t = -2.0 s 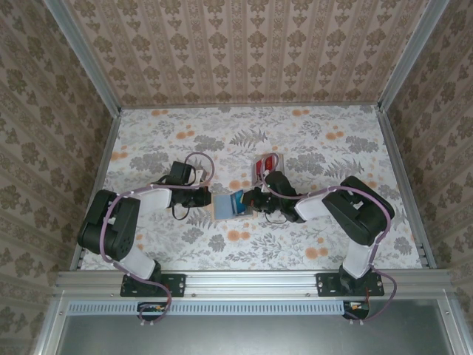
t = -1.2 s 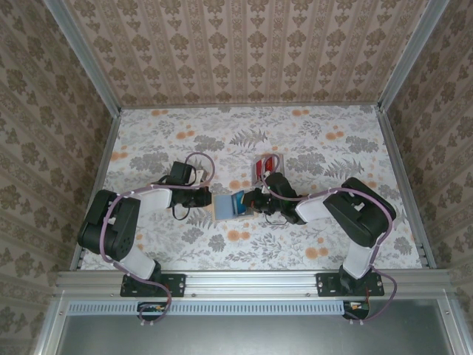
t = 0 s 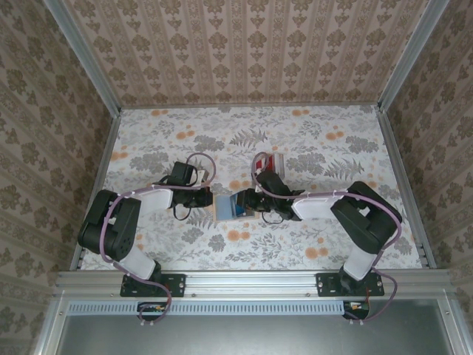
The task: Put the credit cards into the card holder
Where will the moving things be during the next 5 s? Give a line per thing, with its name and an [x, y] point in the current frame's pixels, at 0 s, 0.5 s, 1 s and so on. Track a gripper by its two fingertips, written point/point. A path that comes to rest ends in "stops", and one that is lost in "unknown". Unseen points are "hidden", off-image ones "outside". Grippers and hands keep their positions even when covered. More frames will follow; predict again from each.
blue credit card: [239, 204] [241, 205] [241, 206] [241, 206] [240, 206] [239, 207] [239, 207] [238, 207] [233, 208] [230, 209] [227, 209]
robot's right gripper: [237, 200]/[242, 201] [242, 197]/[248, 197] [242, 197]/[246, 197] [242, 201]/[244, 201] [236, 205]/[238, 205] [235, 202]/[238, 201] [239, 202]/[243, 201] [241, 208]/[245, 207] [235, 208]/[238, 207] [229, 209]/[233, 208] [238, 213]/[242, 212]

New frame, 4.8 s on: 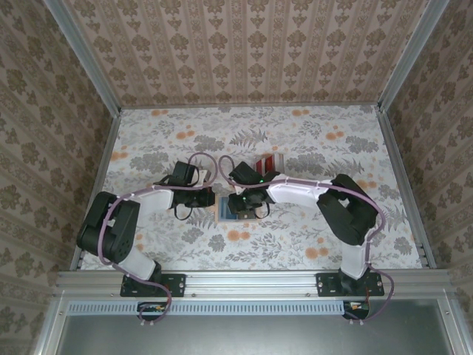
beige card holder with clear sleeves: [238, 209] [233, 209] [228, 209] [223, 209] [220, 208] hidden hidden [218, 201] stops
robot's left gripper: [213, 200]/[214, 200] [207, 200]/[207, 200] [210, 217]/[212, 217] [212, 231]/[215, 231] [229, 223]/[232, 223] [243, 213]/[246, 213] [249, 204]/[252, 205] [235, 186]/[239, 186] [228, 168]/[232, 168] [228, 164]/[232, 164] [225, 168]/[229, 168]
robot's right gripper: [232, 210]/[236, 209] [246, 226]/[249, 225] [242, 211]/[246, 211] [230, 197]/[234, 197] [226, 191]/[230, 190] [248, 173]/[253, 172] [261, 191]/[267, 189] [272, 186]/[282, 185] [279, 160]/[292, 160] [271, 161]/[283, 162] [267, 163]/[279, 164]

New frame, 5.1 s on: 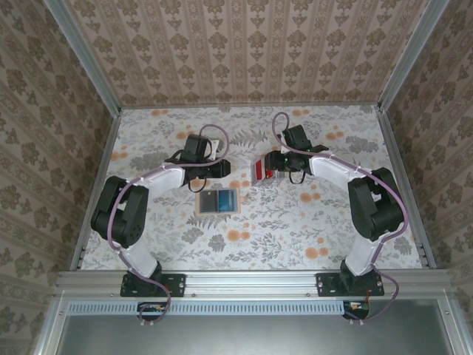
robot's right gripper: [267, 163]/[279, 164] [266, 163]/[278, 163] [268, 165]/[280, 165] [269, 165]/[280, 166] [268, 166]/[280, 166] [267, 165]/[279, 166] [268, 164]/[278, 165] [271, 164]/[275, 165] [276, 164]/[277, 164] [280, 162]/[281, 162] [283, 157]/[283, 157]

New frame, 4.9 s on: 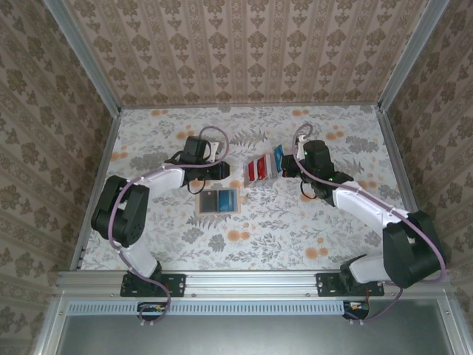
blue patterned credit card: [279, 158] [247, 177] [227, 190] [225, 195] [222, 200] [221, 197] [220, 197] [217, 198] [215, 199] stops
robot's left gripper: [224, 171]/[228, 171] [209, 172]/[214, 172] [195, 188]/[200, 187] [193, 197]/[197, 196] [198, 198]/[202, 197] stops
robot's right gripper: [283, 159]/[283, 159] [253, 169]/[254, 169] [228, 197]/[229, 197] [227, 201]/[228, 201] [228, 199]/[229, 199] [226, 197]/[227, 197] [226, 196]/[227, 197] [221, 199]/[223, 200] [217, 202]/[219, 202] [215, 202]/[220, 203] [220, 200]/[225, 200]

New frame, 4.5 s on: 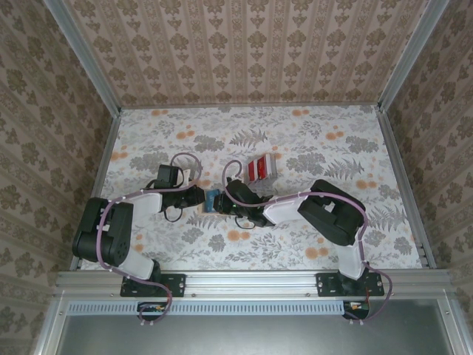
robot's left gripper: [201, 198]/[204, 197] [201, 198]/[204, 198] [201, 198]/[204, 198] [201, 199]/[204, 198] [201, 198]/[204, 198] [200, 198]/[204, 198] [194, 200]/[201, 198] [194, 202]/[203, 198] [201, 199]/[209, 195] [208, 198]/[215, 193] [212, 194]/[216, 191]
robot's right gripper: [215, 202]/[220, 203] [220, 200]/[225, 200] [217, 204]/[220, 204] [213, 202]/[215, 202] [236, 188]/[239, 188] [230, 200]/[235, 200] stops

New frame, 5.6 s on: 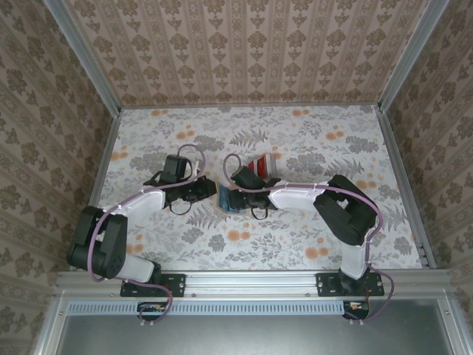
beige card holder with clear sleeves: [231, 200] [231, 200] [231, 201] [230, 202] [230, 203] [228, 205] [228, 206] [222, 209] [224, 208] [226, 207] [228, 206]
blue patterned credit card: [223, 198] [223, 199] [222, 200] [221, 200] [220, 201] [220, 205] [218, 206] [214, 209] [215, 209] [217, 207] [219, 206]
robot's left gripper: [215, 191]/[217, 191] [215, 192]/[217, 191] [215, 193]/[216, 192] [214, 193]/[216, 192] [211, 194]/[213, 194] [207, 200]/[209, 199] [206, 199]/[208, 198] [206, 196]/[208, 195] [195, 204]/[205, 202] [195, 212]/[204, 208] [203, 208]/[212, 203]
robot's right gripper: [233, 201]/[240, 200] [230, 203]/[237, 202] [224, 204]/[232, 202] [226, 205]/[233, 203] [223, 205]/[231, 204] [222, 208]/[229, 206] [222, 207]/[230, 206] [223, 206]/[229, 206] [226, 209]/[231, 209] stops

